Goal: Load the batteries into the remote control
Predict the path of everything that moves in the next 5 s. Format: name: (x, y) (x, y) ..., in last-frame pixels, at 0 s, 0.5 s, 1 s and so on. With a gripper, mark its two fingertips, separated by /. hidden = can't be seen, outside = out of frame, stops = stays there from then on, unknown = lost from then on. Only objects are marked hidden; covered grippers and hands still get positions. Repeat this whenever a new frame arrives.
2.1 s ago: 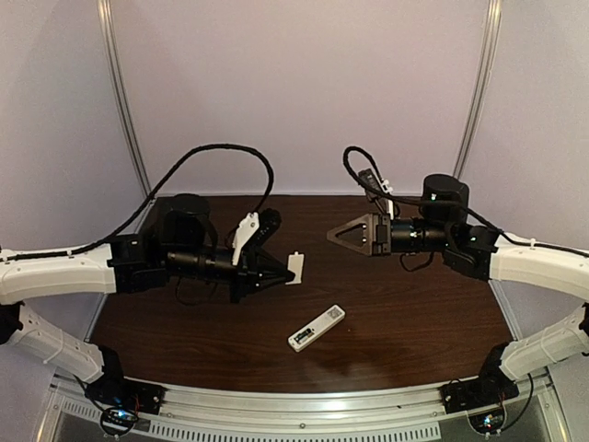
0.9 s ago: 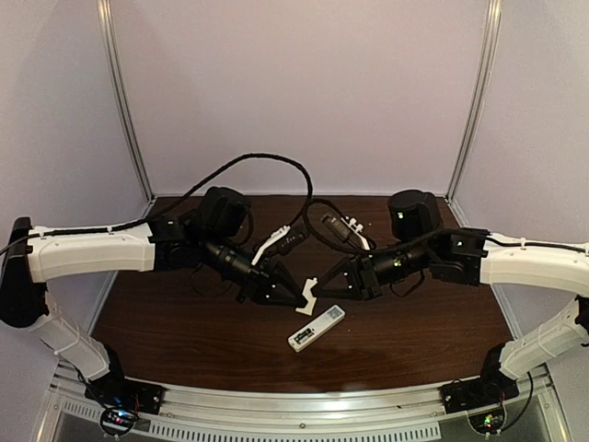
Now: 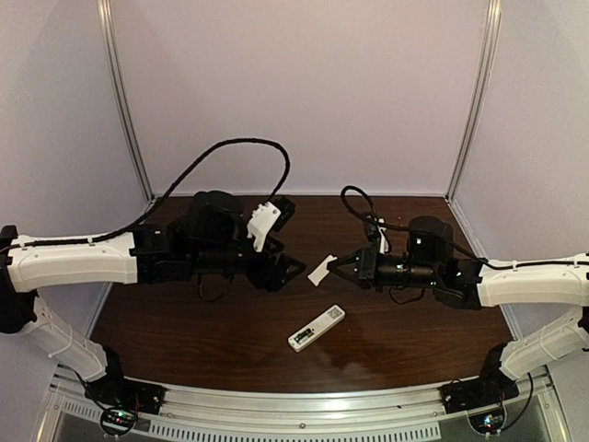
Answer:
white battery cover: (322, 271) (322, 266) (321, 263) (315, 277) (300, 316) (296, 338) (297, 337) stops
robot's left gripper: (283, 248)/(304, 267) (306, 265)/(321, 282) (308, 267)/(318, 280) (308, 277)/(314, 285) (288, 323)/(294, 330) (284, 343)/(290, 349) (292, 340)/(298, 347) stops
robot's right gripper: (329, 266)/(329, 266) (329, 261)/(329, 261) (327, 260)/(327, 261) (326, 257)/(332, 267) (346, 277)/(352, 282) (341, 295)/(343, 297) (346, 292)/(347, 293) (352, 289)/(353, 291) stops

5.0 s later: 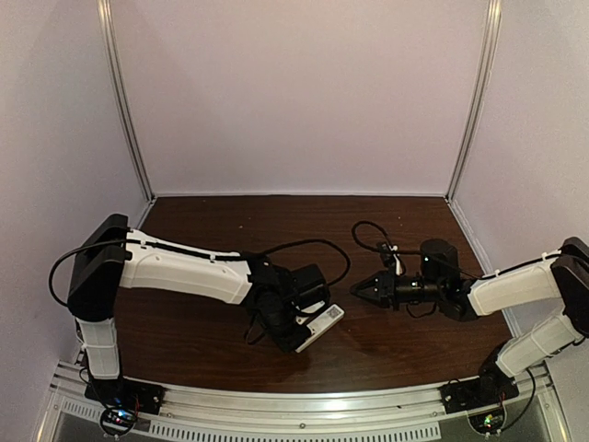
robot's left gripper: (290, 340)/(297, 347) (288, 340)/(295, 347) (289, 335)/(296, 342) (287, 338)/(293, 345) (287, 337)/(293, 345) stops
robot's right gripper: (351, 289)/(352, 290) (342, 284)/(346, 287) (332, 289)/(337, 293) (333, 299)/(336, 302) (339, 311)/(342, 313) (338, 311)/(343, 315) (342, 292)/(346, 298) stops

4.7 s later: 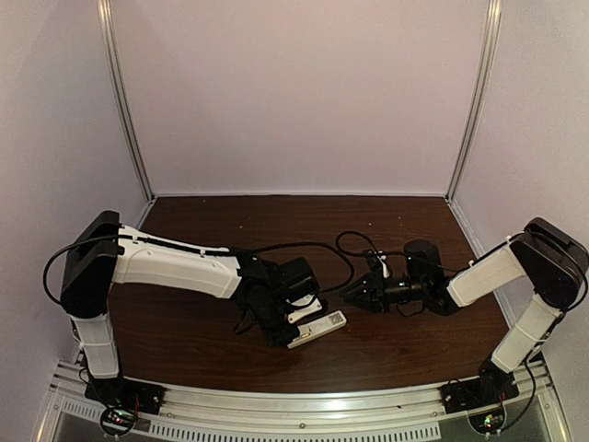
robot's left gripper: (284, 333)/(289, 343) (286, 334)/(290, 344) (286, 333)/(291, 343) (285, 330)/(294, 347) (266, 305)/(279, 315) (271, 327)/(289, 331) (270, 332)/(288, 333) (270, 332)/(287, 333) (274, 325)/(289, 325) (278, 326)/(290, 325) (279, 327)/(287, 327)
robot's right gripper: (341, 293)/(345, 299) (341, 295)/(345, 301) (338, 303)/(343, 308) (338, 303)/(343, 308) (341, 288)/(345, 292) (340, 304)/(348, 308) (336, 313)/(343, 315) (338, 320)/(344, 322) (338, 325)/(345, 327) stops

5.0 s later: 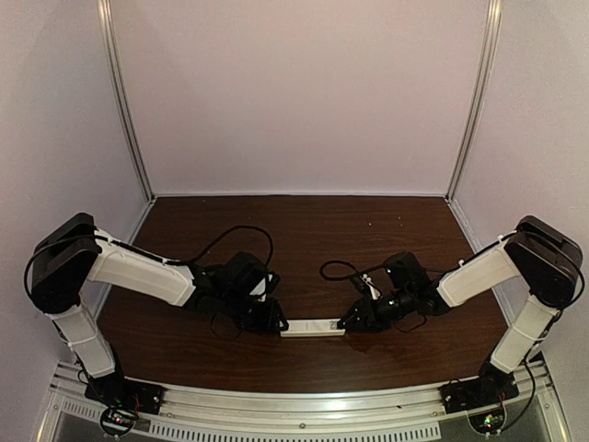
robot's right gripper: (338, 326)/(345, 328) (338, 326)/(345, 328) (337, 328)/(342, 330) (344, 319)/(352, 322) (348, 333)/(355, 336) (343, 333)/(350, 336) (341, 332)/(347, 335) (341, 332)/(346, 335) (340, 333)/(347, 335) (344, 337)/(352, 339) (340, 336)/(346, 338)

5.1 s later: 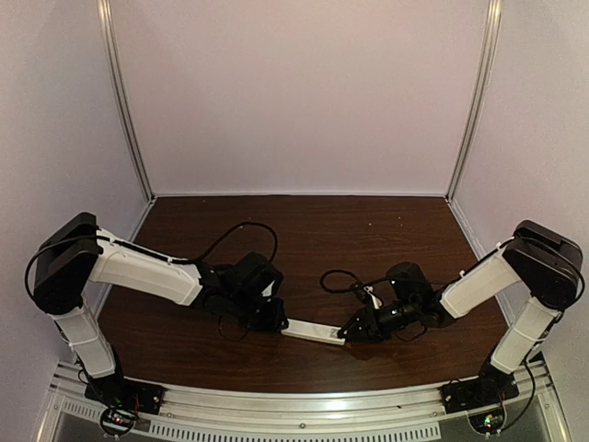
white battery cover: (294, 327) (294, 327) (293, 326) (293, 326) (293, 325) (298, 323) (306, 320) (308, 320) stops
white remote control: (313, 331) (312, 331) (312, 331) (311, 331) (311, 330) (316, 327) (324, 323) stops
robot's left gripper: (281, 327)/(287, 327) (280, 326)/(285, 326) (279, 329)/(287, 330) (279, 329)/(285, 329) (279, 329)/(289, 329) (282, 324)/(296, 324) (289, 322)/(303, 322) (288, 321)/(303, 321) (294, 319)/(309, 318) (298, 316)/(313, 316) (300, 315)/(316, 316)
robot's right gripper: (338, 335)/(344, 338) (338, 336)/(343, 338) (336, 335)/(341, 337) (337, 335)/(341, 337) (337, 335)/(341, 337) (338, 335)/(341, 336) (344, 315)/(356, 314) (344, 320)/(360, 311) (328, 323)/(342, 309) (322, 332)/(331, 320) (322, 331)/(329, 321)

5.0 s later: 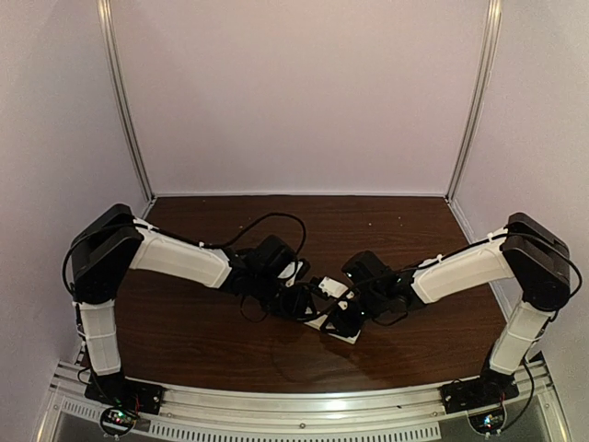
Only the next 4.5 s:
white battery cover: (310, 316) (310, 316) (310, 316) (310, 316) (310, 316) (310, 316) (310, 316) (309, 316) (302, 322) (296, 328)
white remote control: (329, 325) (329, 325) (329, 325) (329, 325) (329, 325) (329, 325) (329, 325) (328, 325) (320, 330) (315, 335)
robot's left gripper: (300, 315)/(316, 316) (300, 314)/(310, 314) (299, 312)/(313, 314) (290, 311)/(304, 313) (287, 311)/(294, 312) (286, 311)/(291, 312) (271, 317)/(271, 317) (283, 311)/(283, 311) stops
robot's right gripper: (322, 331)/(329, 321) (322, 331)/(329, 321) (322, 331)/(329, 321) (322, 331)/(329, 321) (322, 331)/(329, 321) (322, 331)/(329, 321) (322, 331)/(329, 321) (322, 331)/(328, 321) (312, 339)/(317, 330) (311, 341)/(316, 332)

